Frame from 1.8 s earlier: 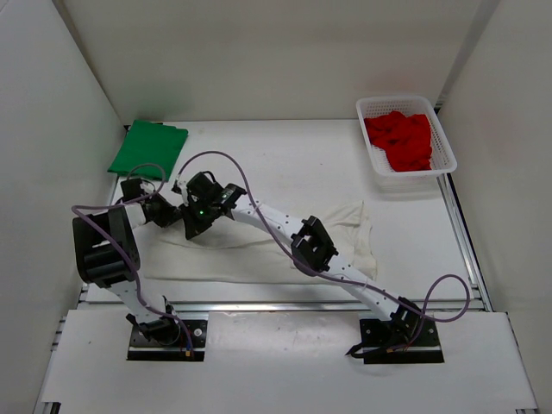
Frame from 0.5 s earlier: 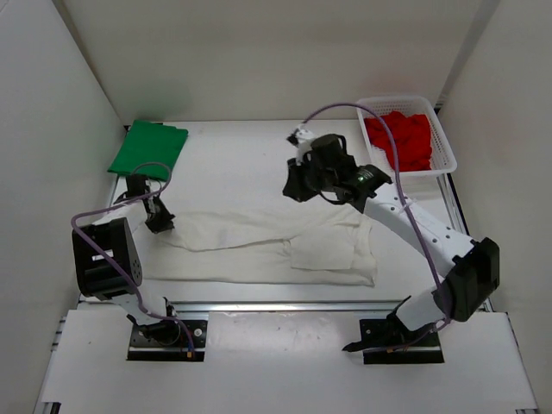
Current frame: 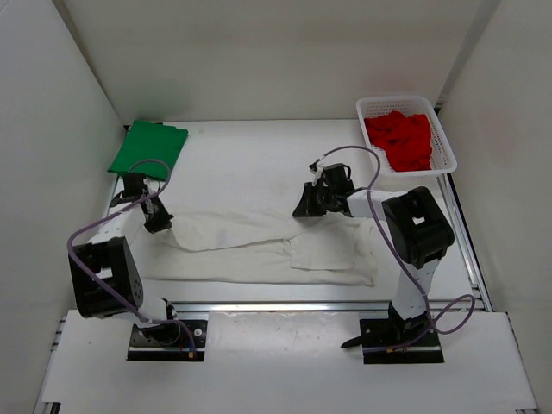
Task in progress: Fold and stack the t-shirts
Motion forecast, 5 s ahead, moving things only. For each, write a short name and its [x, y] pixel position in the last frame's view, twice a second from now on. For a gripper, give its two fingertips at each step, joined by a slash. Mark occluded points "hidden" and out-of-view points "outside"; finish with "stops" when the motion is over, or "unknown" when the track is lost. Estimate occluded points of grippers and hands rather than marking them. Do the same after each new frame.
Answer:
white t-shirt: [263, 248] [263, 248] [263, 248] [263, 248] [263, 248] [263, 248] [263, 248] [251, 215] [243, 193] [243, 193] [254, 196]
robot's left gripper: [169, 226]/[169, 226] [154, 235]/[154, 235] [230, 222]/[242, 216] [235, 213]/[242, 207] [235, 214]/[238, 212] [226, 215]/[228, 213] [246, 202]/[251, 198] [260, 233]/[268, 230] [236, 230]/[245, 227] [227, 222]/[236, 218] [225, 222]/[233, 218]
robot's right gripper: [293, 214]/[293, 214] [301, 212]/[301, 212] [337, 203]/[339, 204] [352, 216]/[355, 218] [354, 222]/[356, 223] [360, 220]/[360, 220] [338, 213]/[338, 213] [297, 203]/[297, 203] [275, 132]/[280, 133] [259, 241]/[267, 241] [242, 230]/[242, 230]

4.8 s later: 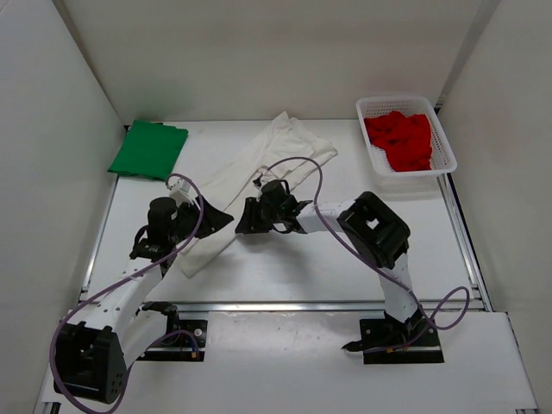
white t-shirt: [243, 193] [271, 201] [294, 207] [294, 207] [293, 210] [293, 209] [294, 195] [295, 187] stops
robot's left gripper: [225, 220]/[233, 217] [235, 234]/[244, 231] [239, 269]/[255, 271] [248, 279]/[262, 280] [254, 287]/[257, 287] [249, 293]/[250, 293] [266, 215]/[266, 214] [260, 189]/[261, 189] [256, 184]/[263, 180] [270, 209]/[275, 207] [265, 236]/[269, 234]
robot's right gripper: [237, 231]/[242, 231] [312, 229]/[313, 230] [324, 264]/[330, 266] [325, 287]/[330, 289] [324, 294]/[325, 294] [321, 309]/[321, 309] [331, 215]/[331, 215] [333, 195]/[333, 195] [330, 186]/[334, 188] [302, 190]/[302, 190] [296, 191]/[296, 191]

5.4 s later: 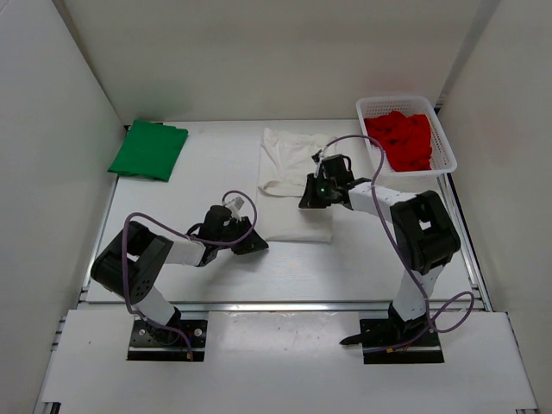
white t-shirt: [296, 185] [296, 185] [296, 185] [296, 186] [296, 187] [296, 187] [295, 191] [286, 220] [282, 214] [280, 204] [278, 195]
robot's left gripper: [263, 247]/[268, 245] [267, 230]/[272, 228] [265, 234]/[269, 232] [264, 234]/[268, 232] [253, 234]/[259, 231] [249, 239]/[260, 235] [258, 238]/[258, 238] [243, 267]/[243, 267] [239, 224]/[239, 224] [241, 183]/[241, 183] [217, 169]/[223, 161]
robot's right gripper: [300, 205]/[300, 205] [298, 202]/[298, 202] [295, 175]/[295, 175] [315, 201]/[315, 201] [328, 235]/[329, 235] [330, 236]/[338, 240] [326, 242]/[326, 242] [318, 280]/[318, 280] [329, 227]/[329, 227] [320, 169]/[320, 169] [314, 155]/[317, 157]

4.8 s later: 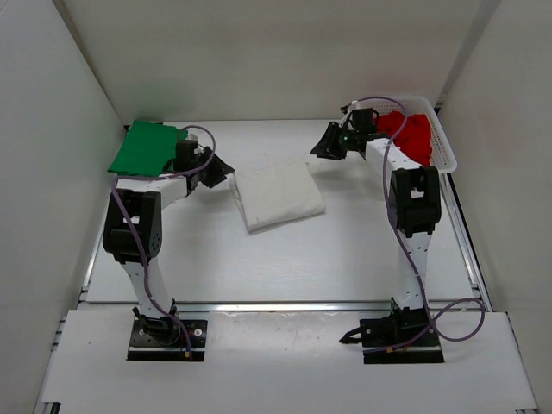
white t-shirt: [278, 195] [278, 195] [279, 196] [279, 197] [279, 198] [279, 199] [291, 191] [226, 129] [171, 141] [160, 149] [160, 149]
robot's left gripper: [226, 176]/[234, 168] [262, 192]/[267, 189] [248, 228]/[255, 223] [239, 188]/[254, 176] [234, 194]/[240, 187] [227, 202]/[243, 188] [262, 190]/[263, 189] [226, 107]/[228, 105] [147, 186]/[150, 163] [189, 161]/[201, 142] [301, 223]/[322, 228]
robot's right gripper: [312, 152]/[316, 153] [308, 187]/[308, 187] [313, 204]/[313, 204] [298, 157]/[298, 157] [304, 172]/[304, 172] [299, 162]/[308, 166] [307, 177]/[315, 181] [312, 195]/[319, 199] [298, 204]/[305, 207] [309, 184]/[309, 184] [396, 127]/[402, 130]

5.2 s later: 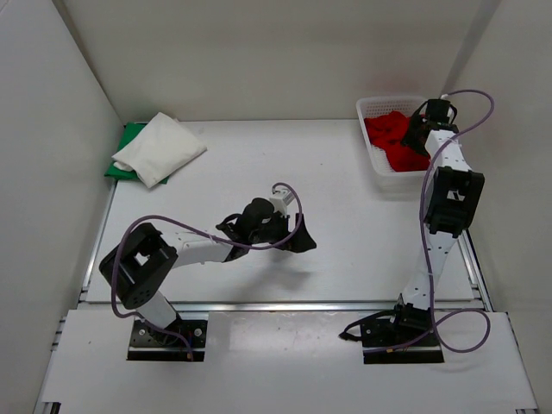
red t-shirt: [402, 139] [403, 139] [391, 114] [302, 145] [282, 241] stops
robot's left gripper: [296, 239]/[316, 245] [296, 234]/[315, 238] [272, 218]/[289, 216] [208, 209]/[221, 197] [212, 220]/[228, 211] [223, 245]/[232, 241] [223, 255]/[232, 251] stops
robot's right gripper: [404, 144]/[413, 148] [410, 141]/[411, 141] [386, 66]/[386, 66] [334, 75]/[334, 75] [333, 160]/[339, 165] [262, 230]/[264, 229] [257, 257]/[263, 251] [259, 250]/[264, 245] [254, 250]/[260, 243] [256, 253]/[262, 246] [258, 258]/[265, 250]

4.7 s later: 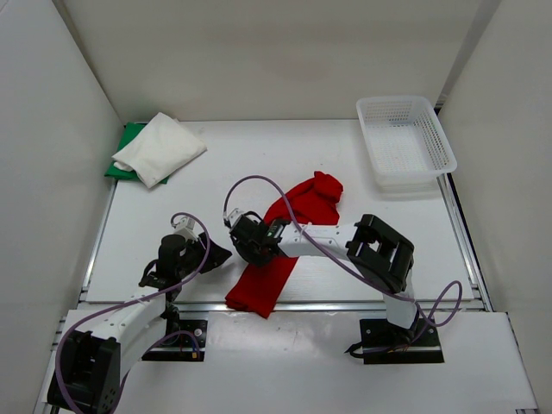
red t-shirt: [284, 241] [285, 239] [285, 238] [285, 238] [284, 238] [283, 236] [297, 238] [307, 238] [309, 237] [309, 237] [306, 218]
robot's left gripper: [222, 256]/[231, 252] [222, 256]/[231, 252] [227, 263]/[237, 260] [228, 263]/[238, 260] [228, 262]/[238, 260] [228, 263]/[242, 261] [234, 266]/[247, 265] [263, 246]/[279, 247] [282, 253]/[297, 254] [295, 246]/[311, 246] [310, 237]/[310, 237]
robot's right gripper: [257, 258]/[264, 249] [262, 253]/[263, 253] [273, 235]/[276, 233] [271, 245]/[278, 240] [267, 243]/[272, 240] [280, 224]/[280, 224] [328, 213]/[328, 213] [320, 265]/[321, 265] [325, 264]/[329, 264] [328, 261]/[328, 261] [345, 238]/[345, 238]

